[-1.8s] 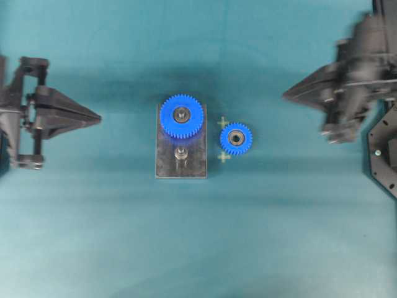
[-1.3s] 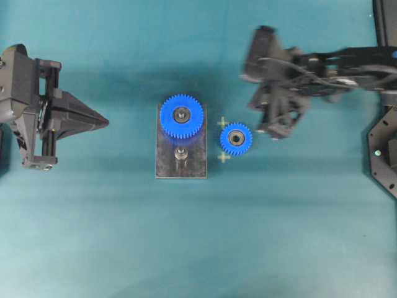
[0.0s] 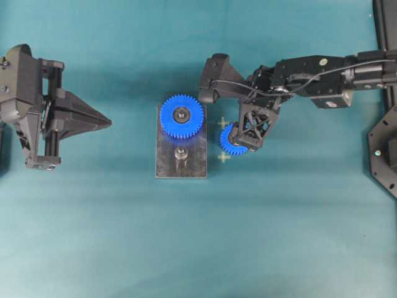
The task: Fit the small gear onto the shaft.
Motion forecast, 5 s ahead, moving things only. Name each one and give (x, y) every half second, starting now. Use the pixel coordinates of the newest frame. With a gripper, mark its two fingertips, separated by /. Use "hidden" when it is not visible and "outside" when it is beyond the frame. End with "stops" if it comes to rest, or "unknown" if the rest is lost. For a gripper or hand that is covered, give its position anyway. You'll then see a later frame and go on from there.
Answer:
small blue gear: (236, 138) (231, 139) (227, 141) (222, 142) (192, 145) (182, 148) stops
robot's left gripper: (110, 122)/(110, 124) (111, 123)/(111, 124) (111, 124)/(111, 125) (111, 125)/(111, 127) (112, 128)/(112, 130) (113, 130)/(113, 131) (114, 131)/(114, 133) (115, 130)/(115, 132) stops
robot's right gripper: (240, 141)/(250, 109) (238, 142)/(248, 111) (240, 135)/(244, 123) (226, 139)/(230, 126) (189, 138)/(193, 124) (183, 146)/(186, 133) (182, 146)/(186, 133) (182, 146)/(185, 132) (185, 149)/(190, 127) (179, 138)/(179, 138) (190, 136)/(190, 136)

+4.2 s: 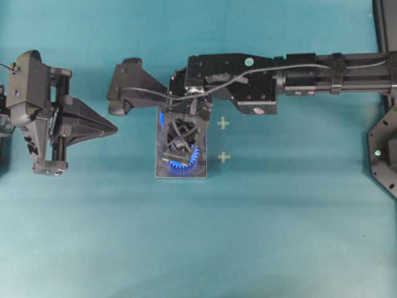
robot's right gripper: (178, 139)/(180, 130) (179, 137)/(179, 137) (199, 143)/(199, 143) (186, 131)/(186, 131) (183, 133)/(183, 133) (202, 148)/(202, 148) (182, 132)/(182, 132) (206, 153)/(206, 153) (190, 139)/(190, 139) (190, 139)/(190, 139) (211, 164)/(211, 164)

